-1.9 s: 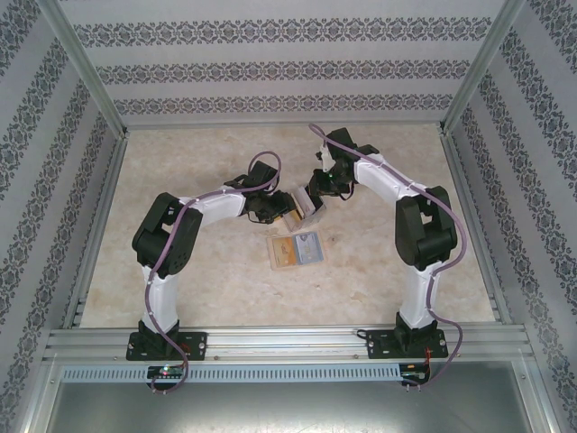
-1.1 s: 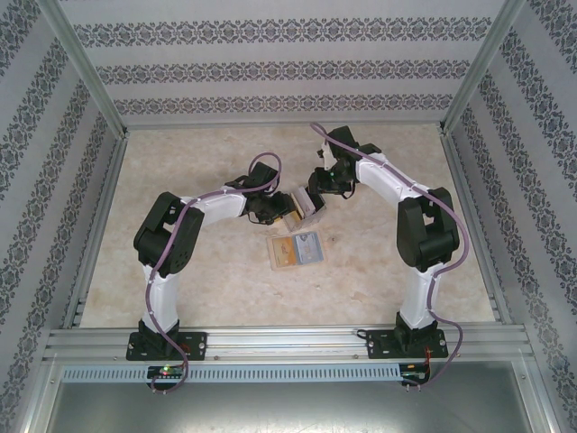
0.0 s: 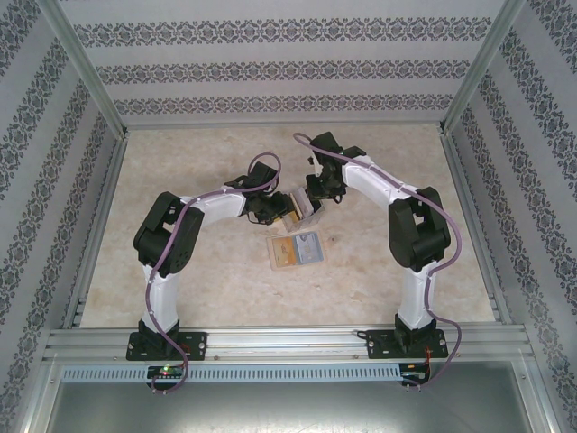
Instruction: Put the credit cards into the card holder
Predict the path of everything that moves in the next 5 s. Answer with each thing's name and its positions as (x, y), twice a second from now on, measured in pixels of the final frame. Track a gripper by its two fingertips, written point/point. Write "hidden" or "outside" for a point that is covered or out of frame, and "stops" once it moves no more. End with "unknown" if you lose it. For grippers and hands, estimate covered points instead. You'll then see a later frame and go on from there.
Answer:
black credit card: (313, 198) (311, 198) (311, 198) (311, 196) (312, 194) (312, 192) (314, 191) (316, 192) (318, 192) (330, 187) (311, 193)
robot's right gripper: (314, 196)/(319, 196) (308, 198)/(316, 197) (304, 197)/(313, 197) (303, 196)/(311, 196) (303, 195)/(311, 196) (305, 192)/(310, 193) (308, 192)/(312, 192) (309, 191)/(312, 192) (312, 189)/(315, 190) (336, 182)/(336, 182) (315, 186)/(315, 186)

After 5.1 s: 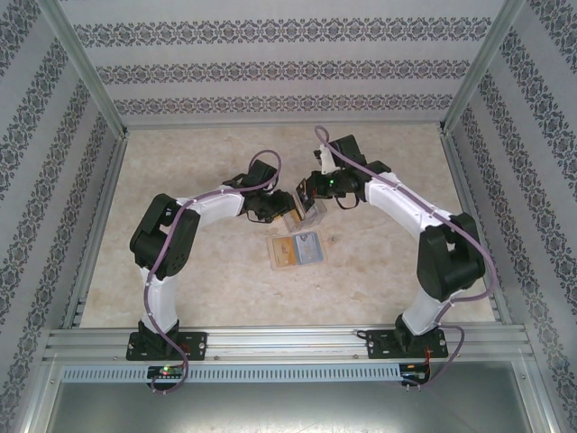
black credit card: (305, 195) (323, 192) (324, 212) (326, 235) (323, 240) (318, 241) stops
robot's left gripper: (282, 214)/(293, 209) (281, 216)/(291, 211) (271, 220)/(282, 215) (261, 250)/(273, 244) stops
robot's right gripper: (309, 189)/(309, 189) (327, 188)/(327, 188) (329, 202)/(329, 202) (330, 236)/(330, 236) (324, 237)/(324, 237) (320, 237)/(320, 237) stops

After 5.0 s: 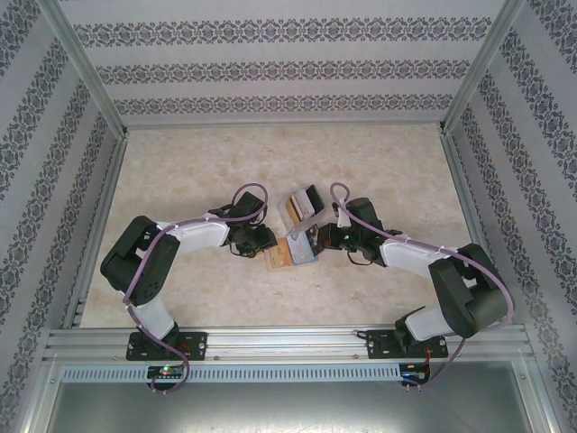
black credit card: (316, 239) (309, 237) (304, 239) (301, 240) (305, 235) (302, 237) (293, 245) (286, 249) (282, 252) stops
robot's right gripper: (317, 236)/(317, 236) (310, 234)/(311, 234) (305, 235)/(306, 235) (302, 236)/(302, 236) (321, 222)/(321, 222) (301, 239)/(301, 239) (296, 244)/(296, 244) (290, 246)/(290, 246) (282, 249)/(284, 249) (289, 251)/(297, 252) (289, 253)/(292, 253)

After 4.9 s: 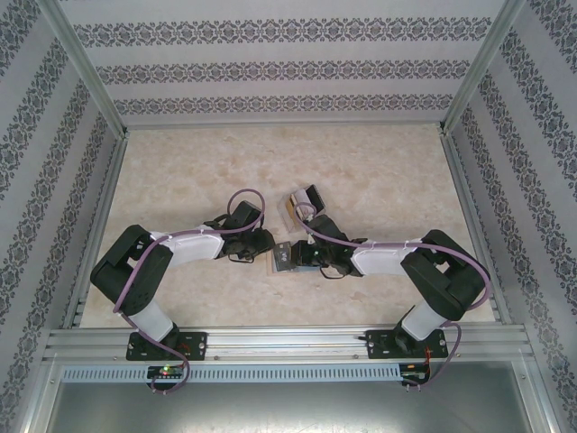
robot's left gripper: (263, 250)/(272, 246) (264, 250)/(271, 245) (266, 257)/(275, 251) (265, 260)/(273, 254) (266, 260)/(273, 256) (267, 261)/(273, 257) (263, 256)/(273, 251) (256, 227)/(270, 218) (251, 226)/(268, 215) stops
robot's right gripper: (292, 254)/(294, 254) (288, 251)/(292, 252) (291, 258)/(295, 259) (293, 260)/(296, 261) (296, 263)/(299, 264) (291, 266)/(293, 267) (295, 249)/(305, 250) (293, 205)/(303, 203) (292, 210)/(302, 206) stops

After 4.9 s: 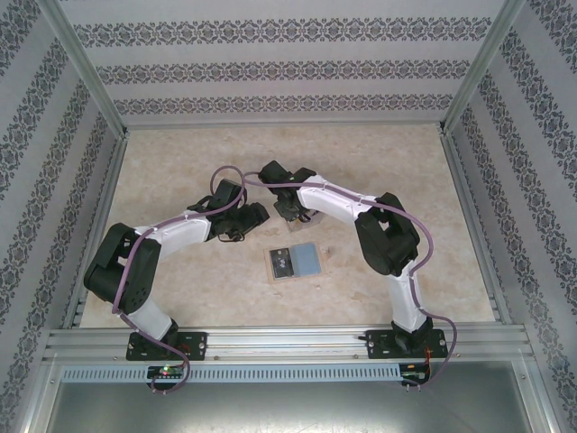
orange credit card with black stripe: (295, 211) (295, 211) (296, 211) hidden hidden hidden hidden (301, 208) (298, 205) (295, 203) (279, 222)
clear box of cards: (303, 207) (304, 207) (305, 206) (306, 205) (307, 204) (310, 202) (314, 201) stops
robot's left gripper: (249, 229)/(265, 218) (247, 229)/(263, 218) (247, 229)/(263, 219) (246, 232)/(262, 221) (246, 231)/(262, 220) (246, 231)/(262, 220) (253, 227)/(269, 215) (279, 211)/(287, 198) (288, 203)/(290, 200) (288, 201)/(288, 201) (274, 219)/(274, 219)
robot's right gripper: (295, 211)/(303, 206) (299, 206)/(304, 202) (298, 207)/(304, 202) (299, 207)/(306, 202) (303, 201)/(304, 199) (304, 199)/(304, 199) (319, 190)/(319, 190) (307, 205)/(307, 205) (302, 200)/(302, 200) (304, 202)/(305, 203) (311, 225)/(318, 228)

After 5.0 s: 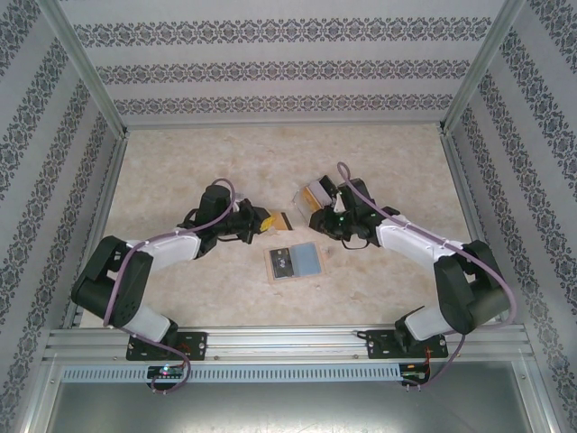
orange credit card with black stripe: (279, 222) (282, 251) (279, 258) (285, 261) (288, 260) (292, 261) (296, 260) (300, 260) (304, 260) (305, 260) (300, 260)
robot's left gripper: (274, 219)/(274, 218) (278, 246)/(278, 246) (276, 254)/(276, 254) (283, 256)/(283, 256) (286, 256)/(287, 256) (291, 257)/(291, 257) (298, 256)/(299, 256) (292, 257)/(297, 255) (298, 257)/(300, 256) (296, 258)/(299, 257) (276, 256)/(283, 254)
robot's right gripper: (311, 225)/(318, 228) (322, 249)/(329, 250) (323, 255)/(329, 256) (323, 256)/(329, 256) (323, 256)/(329, 257) (323, 256)/(329, 257) (324, 256)/(329, 257) (325, 256)/(329, 257) (325, 256)/(329, 257) (325, 256)/(329, 257) (322, 246)/(330, 248)

